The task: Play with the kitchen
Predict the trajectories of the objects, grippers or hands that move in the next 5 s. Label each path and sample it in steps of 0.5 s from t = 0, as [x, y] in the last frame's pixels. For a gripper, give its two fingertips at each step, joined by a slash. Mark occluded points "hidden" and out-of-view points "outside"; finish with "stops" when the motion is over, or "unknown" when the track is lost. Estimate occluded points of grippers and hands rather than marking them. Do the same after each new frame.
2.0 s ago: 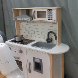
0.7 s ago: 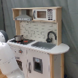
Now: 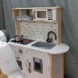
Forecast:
robot gripper: outside [3, 48]/[7, 54] [4, 48]/[8, 54] [5, 48]/[9, 54] [6, 48]/[10, 55] [6, 47]/[9, 54] [7, 45]/[10, 52] [7, 46]/[10, 53] [8, 46]/[11, 53] [8, 44]/[10, 51] [8, 46]/[11, 52]

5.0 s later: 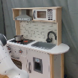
robot gripper: [8, 46]/[11, 52] [8, 47]/[10, 50] [8, 47]/[10, 50] [8, 47]/[10, 50] [8, 47]/[10, 49] [8, 47]/[10, 49] [8, 48]/[10, 49] [7, 48]/[10, 49] [7, 48]/[11, 49] [7, 48]/[11, 49] [5, 48]/[10, 50]

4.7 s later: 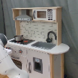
robot gripper: [7, 48]/[11, 49] [5, 49]/[10, 50] [3, 49]/[9, 51] [3, 50]/[8, 53] [3, 51]/[8, 54] [3, 51]/[8, 55] [4, 52]/[8, 56] [4, 52]/[8, 57] [4, 52]/[8, 57] [5, 52]/[9, 57] [7, 52]/[10, 57]

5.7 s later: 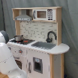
robot gripper: [10, 52]/[13, 58] [12, 54]/[14, 60] [13, 55]/[15, 62] [15, 56]/[16, 63] [16, 57]/[16, 63] [16, 56]/[16, 63] [17, 55]/[18, 62] [17, 56]/[17, 62] [17, 56]/[17, 61] [17, 57]/[17, 59] [16, 58]/[16, 60]

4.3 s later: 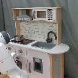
white oven door with window: [17, 67] [16, 67] [16, 67] [16, 67] [15, 67] [14, 68] [13, 68] [10, 68] [8, 68] [9, 68] [12, 68]
robot gripper: [17, 57]/[17, 59] [16, 58]/[16, 60] [15, 58]/[15, 60] [15, 59]/[15, 60] [15, 59]/[15, 60] [13, 59]/[13, 61] [11, 59]/[11, 61] [8, 59]/[8, 61] [6, 60]/[6, 61] [5, 59]/[5, 62] [4, 58]/[4, 64]

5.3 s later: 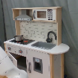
robot gripper: [3, 57]/[3, 64] [1, 57]/[1, 63] outside outside outside outside outside outside outside [8, 42]/[9, 48] [12, 40]/[13, 46]

